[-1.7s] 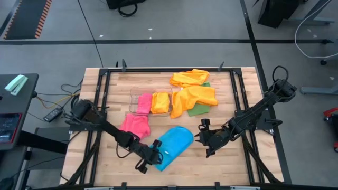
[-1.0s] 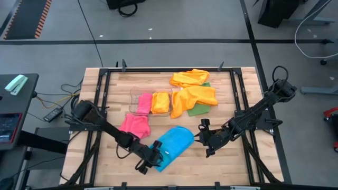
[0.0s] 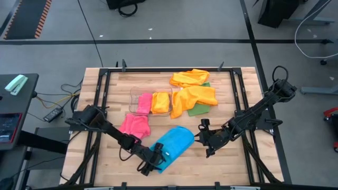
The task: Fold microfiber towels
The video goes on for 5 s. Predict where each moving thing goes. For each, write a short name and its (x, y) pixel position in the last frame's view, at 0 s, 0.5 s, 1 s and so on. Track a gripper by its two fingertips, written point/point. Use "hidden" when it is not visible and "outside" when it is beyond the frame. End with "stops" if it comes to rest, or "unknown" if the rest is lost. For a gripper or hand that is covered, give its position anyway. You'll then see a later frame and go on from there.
robot's left gripper: (165, 162)/(161, 170) (167, 159)/(162, 168) (168, 159)/(162, 169) (161, 151)/(156, 161) (158, 149)/(155, 159) (159, 153)/(153, 163) (157, 157)/(151, 165) (158, 152)/(153, 158) (158, 152)/(154, 155) (157, 149)/(156, 150) (157, 155)/(157, 155)

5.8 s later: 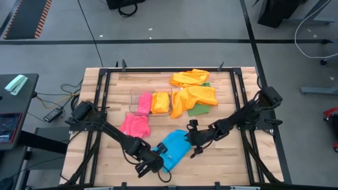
robot's left gripper: (159, 163)/(158, 164) (166, 158)/(165, 158) (173, 150)/(172, 151) (175, 146)/(174, 147) (179, 143)/(177, 146) (177, 148)/(174, 153) (178, 140)/(176, 144) (173, 143)/(171, 147) (171, 143)/(170, 145) (172, 143)/(171, 146) (175, 152)/(173, 155)
robot's right gripper: (185, 139)/(184, 136) (185, 139)/(184, 136) (185, 139)/(184, 136) (185, 139)/(184, 136) (185, 139)/(184, 136) (186, 139)/(186, 135) (184, 153)/(182, 150) (182, 156)/(180, 152) (184, 154)/(183, 150) (189, 157)/(187, 153) (191, 151)/(189, 147)

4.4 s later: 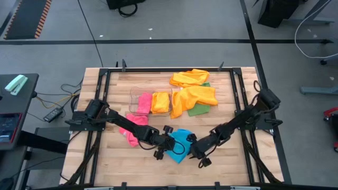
blue microfiber towel: (178, 145) (178, 145) (178, 145) (178, 145) (178, 144) (176, 145) (172, 152) (169, 158) (167, 161) (167, 161) (171, 158)
robot's left gripper: (171, 143)/(171, 145) (176, 149)/(174, 151) (172, 149)/(168, 156) (174, 146)/(169, 151) (173, 145)/(171, 147) (161, 155)/(161, 156) (155, 167)/(155, 167) (160, 164)/(159, 165) (161, 164)/(161, 164) (162, 165)/(161, 166) (167, 158)/(166, 159)
robot's right gripper: (189, 158)/(187, 155) (191, 151)/(189, 148) (190, 150)/(189, 147) (190, 150)/(189, 147) (190, 150)/(189, 147) (190, 150)/(189, 147) (187, 151)/(186, 147) (179, 148)/(178, 144) stops

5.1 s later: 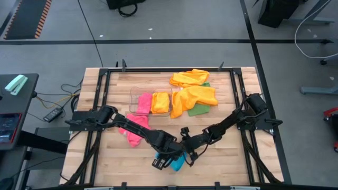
blue microfiber towel: (172, 157) (173, 154) (175, 152) (176, 151) (177, 151) (178, 151) (178, 150) stops
robot's left gripper: (167, 157)/(167, 158) (170, 150)/(169, 152) (170, 152)/(169, 153) (174, 150)/(173, 152) (177, 144)/(174, 150) (182, 139)/(179, 146) (182, 137)/(181, 141) (182, 138)/(181, 141) (177, 138)/(177, 141) (168, 142)/(168, 143) (173, 145)/(172, 147)
robot's right gripper: (179, 149)/(178, 146) (180, 149)/(179, 146) (180, 149)/(179, 146) (180, 149)/(179, 146) (181, 149)/(180, 146) (184, 151)/(182, 148) (190, 148)/(189, 145) (184, 157)/(183, 154) (184, 158)/(182, 154) (187, 157)/(186, 154) (185, 155)/(184, 152)

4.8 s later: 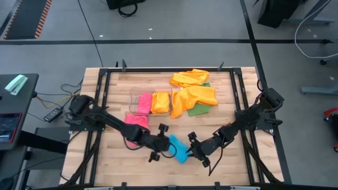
blue microfiber towel: (178, 149) (178, 146) (178, 146) (179, 146) (180, 146) (180, 146) (180, 144) (181, 143) (180, 141) (179, 136) (180, 135)
robot's left gripper: (170, 143)/(170, 144) (174, 138)/(173, 140) (173, 139)/(173, 140) (172, 140)/(172, 141) (172, 140)/(172, 141) (172, 140)/(172, 141) (172, 140)/(172, 141) (172, 140)/(172, 141) (176, 144)/(175, 150) (180, 140)/(177, 148) (179, 135)/(176, 141)
robot's right gripper: (187, 156)/(185, 153) (181, 156)/(180, 152) (181, 154)/(179, 150) (183, 155)/(182, 152) (186, 163)/(181, 155) (185, 159)/(181, 151) (188, 149)/(185, 142) (189, 150)/(186, 144) (188, 148)/(186, 142) (186, 145)/(185, 138) (185, 147)/(184, 140)

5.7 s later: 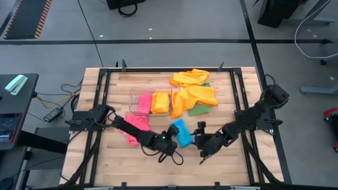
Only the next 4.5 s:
blue microfiber towel: (182, 133) (182, 133) (181, 132) (179, 132) (176, 132) (173, 127) (170, 117) (166, 106) (164, 100) (165, 99)
robot's left gripper: (177, 129)/(173, 133) (179, 127)/(173, 130) (181, 125)/(177, 129) (182, 129)/(180, 132) (177, 134)/(176, 134) (173, 119)/(173, 120) (169, 96)/(169, 96) (160, 98)/(160, 99) stops
robot's right gripper: (190, 142)/(190, 134) (192, 132)/(193, 125) (188, 133)/(188, 127) (188, 134)/(188, 127) (194, 131)/(194, 124) (194, 130)/(195, 123) (194, 132)/(195, 125) (195, 132)/(195, 125) (195, 128)/(196, 121) (194, 119)/(194, 112)

